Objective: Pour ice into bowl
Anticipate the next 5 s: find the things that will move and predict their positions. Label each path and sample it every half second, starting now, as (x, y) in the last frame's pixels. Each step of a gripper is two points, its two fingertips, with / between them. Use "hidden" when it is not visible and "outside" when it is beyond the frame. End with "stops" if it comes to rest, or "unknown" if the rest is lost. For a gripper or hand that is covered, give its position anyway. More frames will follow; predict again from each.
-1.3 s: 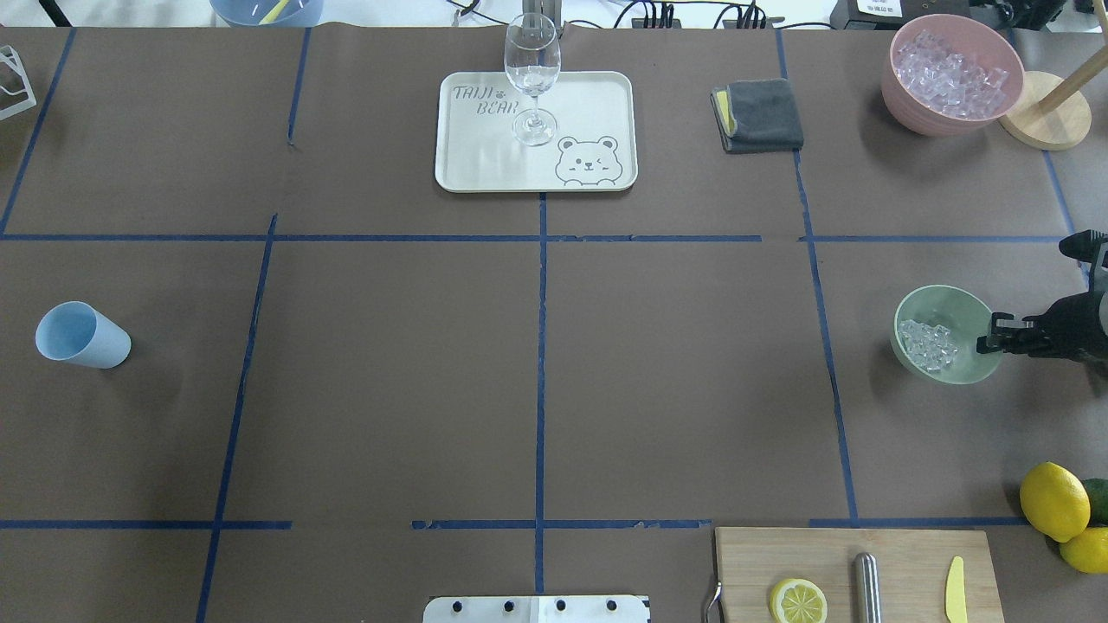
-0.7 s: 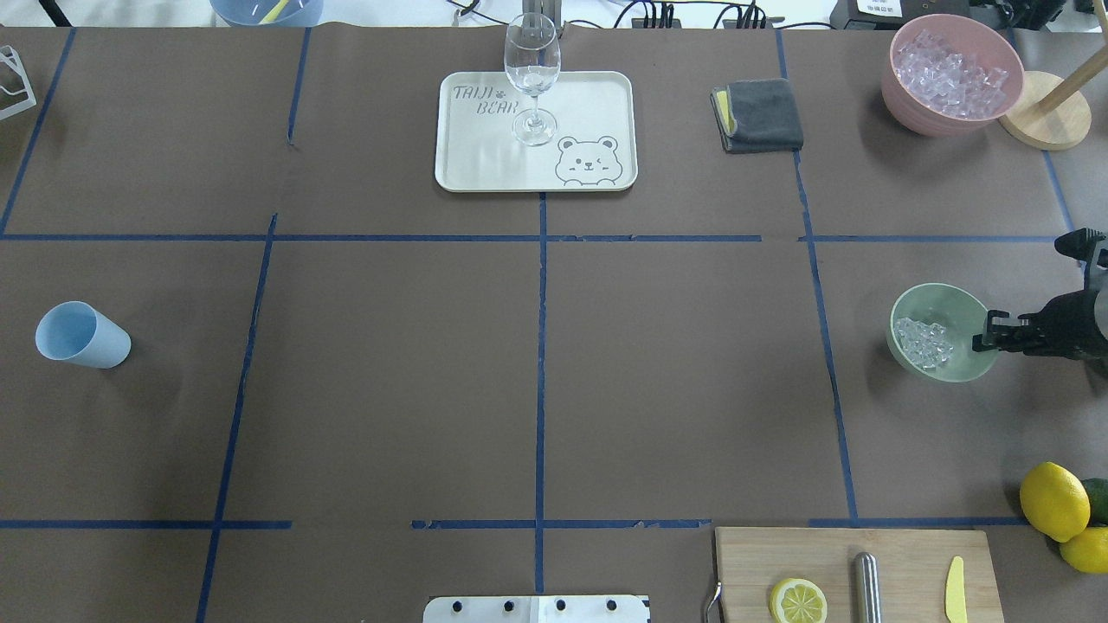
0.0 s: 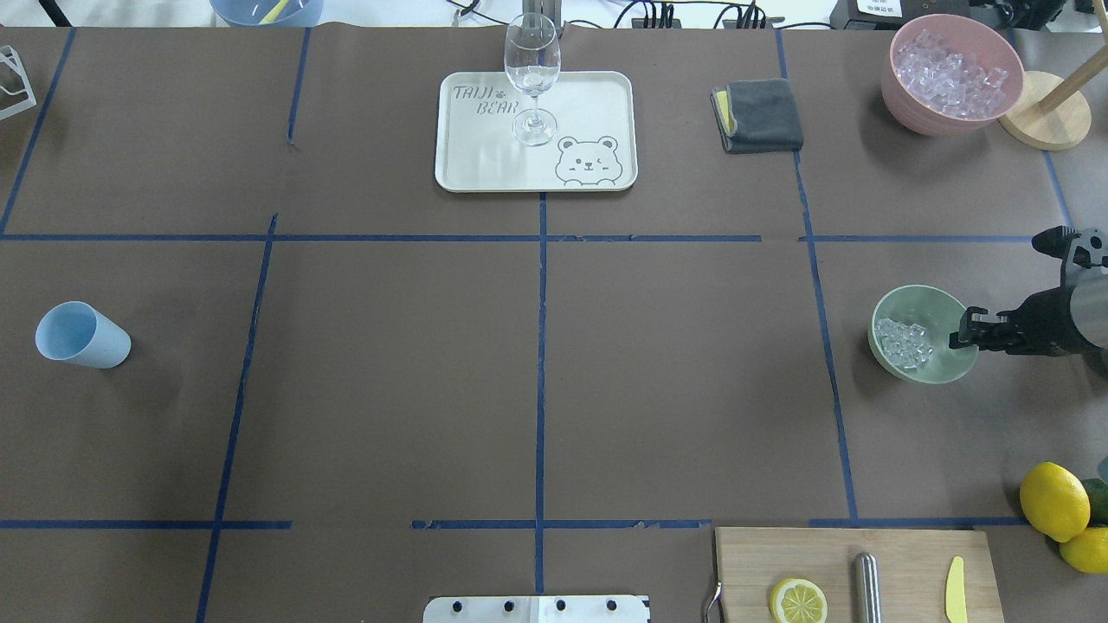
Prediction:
robot's right gripper: (954, 340)/(964, 343) (935, 332)/(982, 345) (1012, 302)/(1068, 318) outside outside outside outside outside outside stops

